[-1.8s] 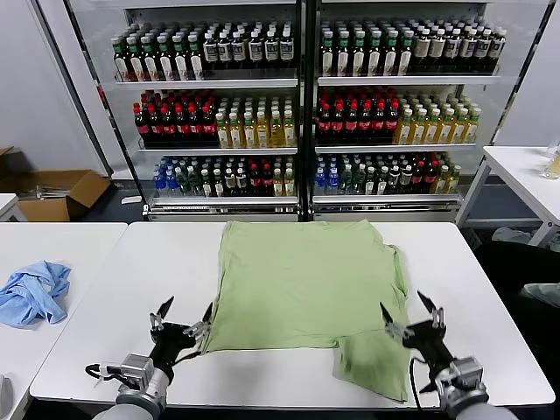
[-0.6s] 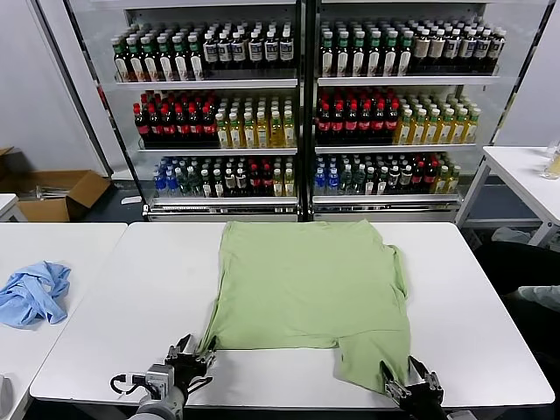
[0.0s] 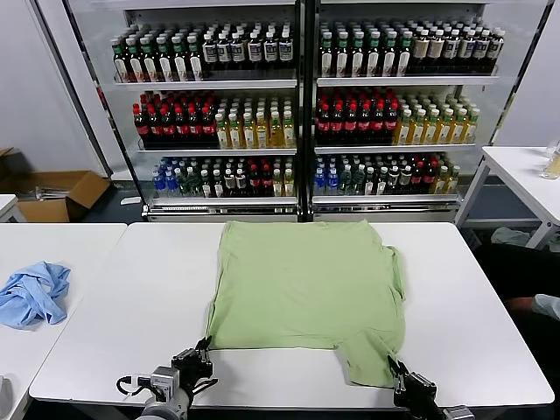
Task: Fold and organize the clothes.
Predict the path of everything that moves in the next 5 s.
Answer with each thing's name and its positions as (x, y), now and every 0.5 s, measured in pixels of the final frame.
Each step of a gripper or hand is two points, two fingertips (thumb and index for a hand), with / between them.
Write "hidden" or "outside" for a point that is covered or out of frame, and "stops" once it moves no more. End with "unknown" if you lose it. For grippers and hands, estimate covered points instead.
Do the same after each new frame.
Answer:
light green polo shirt: (310, 290) (303, 302) (296, 314) (296, 300) (296, 293) (296, 291) (296, 291) (295, 291) (294, 291) (293, 295) (290, 306)
robot's left gripper: (206, 341)/(208, 341) (196, 343)/(198, 343) (172, 359)/(174, 359) (179, 328)/(181, 328) (188, 310)/(190, 310) (194, 300)/(195, 300) (180, 296)/(197, 298) (175, 309)/(207, 311) (178, 322)/(201, 323) (191, 328)/(195, 328) (173, 352)/(175, 352)
robot's right gripper: (395, 360)/(393, 361) (402, 369)/(400, 369) (399, 368)/(396, 369) (384, 324)/(382, 324) (386, 309)/(384, 310) (383, 307)/(378, 308) (397, 303)/(373, 307) (407, 320)/(374, 324) (391, 329)/(376, 330) (389, 333)/(386, 333) (393, 347)/(390, 348)

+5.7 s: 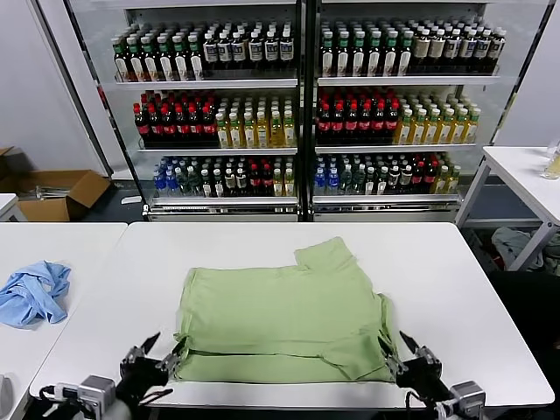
light green polo shirt: (287, 321) (287, 321) (287, 321) (287, 321) (287, 321) (284, 320) (283, 318) (281, 323) (280, 327) (279, 332) (279, 337)
human hand: outside outside outside outside outside (548, 307)/(543, 312) (543, 281)/(538, 284) stops
robot's left gripper: (160, 337)/(182, 340) (156, 299)/(191, 306) (159, 274)/(190, 280) (171, 264)/(199, 269) (174, 266)/(201, 270) (184, 269)/(199, 272) (193, 271)/(194, 271) (185, 265)/(186, 265) (181, 277)/(183, 277) (176, 291)/(178, 292) (176, 302)/(178, 302)
robot's right gripper: (409, 327)/(381, 333) (388, 273)/(356, 278) (363, 235)/(334, 238) (359, 231)/(332, 233) (352, 237)/(327, 239) (342, 240)/(331, 241) (338, 238)/(336, 238) (346, 243)/(344, 243) (361, 265)/(359, 266) (373, 281)/(371, 281) (380, 297)/(378, 298)

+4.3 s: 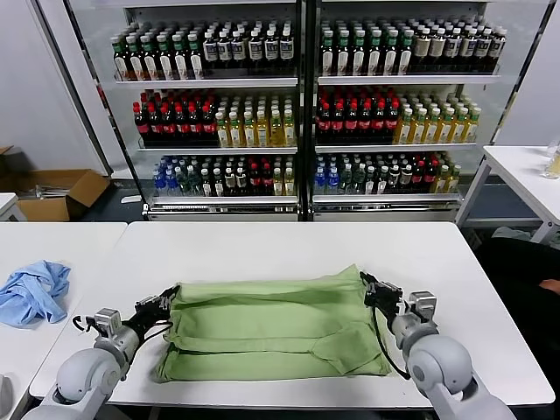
light green polo shirt: (279, 330) (279, 335) (279, 339) (279, 340) (279, 340) (279, 340) (279, 340) (280, 340) (235, 337) (190, 333) (216, 331)
robot's left gripper: (176, 285)/(178, 286) (177, 299)/(179, 299) (177, 306)/(179, 306) (174, 320)/(178, 321) (151, 312)/(176, 317) (151, 331)/(186, 328) (167, 340)/(189, 335) (181, 335)/(183, 334) (123, 317)/(126, 316) (105, 299)/(108, 298) (209, 302)/(211, 301)
robot's right gripper: (368, 275)/(366, 275) (380, 290)/(378, 291) (385, 303)/(382, 304) (386, 315)/(377, 316) (404, 310)/(374, 314) (405, 310)/(370, 315) (403, 311)/(368, 316) (403, 310)/(367, 315) (407, 301)/(372, 307) (411, 301)/(375, 307) (414, 305)/(378, 310)

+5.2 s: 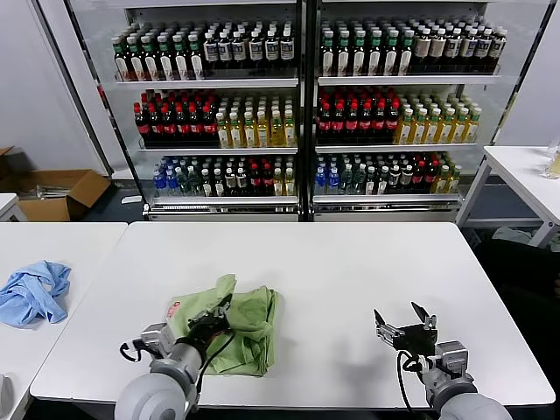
light green polo shirt: (220, 331) (220, 333) (220, 333) (220, 333) (220, 333) (220, 333) (207, 332) (145, 324) (160, 314) (193, 304) (194, 295)
human hand: outside (556, 282)/(555, 290) outside outside outside (547, 275)/(542, 283) (550, 275)/(545, 283) outside outside outside outside
robot's left gripper: (226, 297)/(228, 297) (250, 298)/(259, 297) (200, 299)/(231, 298) (159, 322)/(195, 319) (149, 326)/(184, 322) (163, 327)/(184, 325) (178, 327)/(180, 326) (125, 303)/(128, 302) (104, 272)/(106, 271) (224, 279)/(225, 279) (192, 261)/(194, 261)

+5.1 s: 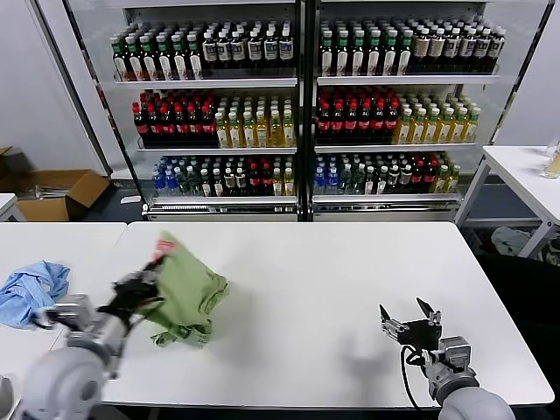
light green polo shirt: (184, 293) (122, 300) (140, 306) (171, 309) (190, 310) (198, 311) (198, 311) (198, 310) (198, 307) (255, 296) (274, 293)
human hand: outside outside outside (547, 253)/(544, 261) (539, 289)/(536, 298) (531, 304)/(528, 315) (527, 304)/(524, 315) (524, 302)/(523, 313) (507, 291)/(514, 304) (531, 297)/(536, 308) (532, 300)/(530, 311)
robot's left gripper: (168, 259)/(171, 259) (73, 246)/(76, 246) (172, 287)/(174, 288) (208, 273)/(210, 272) (231, 267)/(251, 266) (130, 265)/(172, 265) (95, 272)/(142, 273) (93, 275)/(141, 276) (98, 277)/(145, 278) (110, 275)/(155, 278) (133, 261)/(176, 271)
robot's right gripper: (421, 301)/(385, 306) (416, 301)/(381, 307) (417, 305)/(381, 310) (420, 303)/(384, 308) (409, 297)/(373, 302) (314, 292)/(284, 300) (266, 302)/(236, 311) (257, 302)/(244, 306) (251, 296)/(249, 297) (296, 281)/(294, 281) (340, 265)/(337, 267)

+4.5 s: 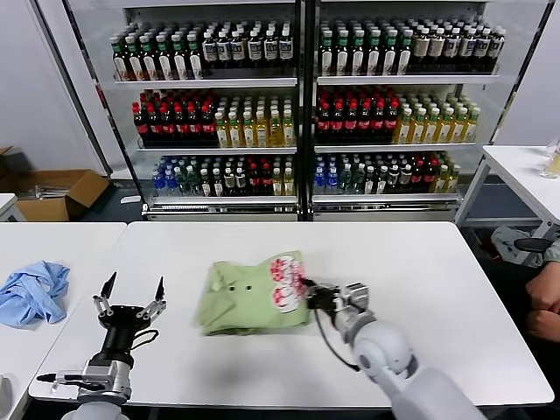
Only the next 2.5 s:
light green polo shirt: (255, 296) (274, 293) (293, 290) stops
human hand: (531, 297)/(536, 308) (532, 300)/(530, 311) (533, 303)/(524, 313) stops
robot's left gripper: (110, 275)/(155, 278) (133, 261)/(176, 271) (152, 239)/(192, 254) (149, 235)/(188, 244) stops
robot's right gripper: (296, 281)/(294, 281) (340, 265)/(337, 267) (384, 254)/(362, 261) (412, 237)/(379, 245) (418, 225)/(384, 234) (413, 225)/(380, 234)

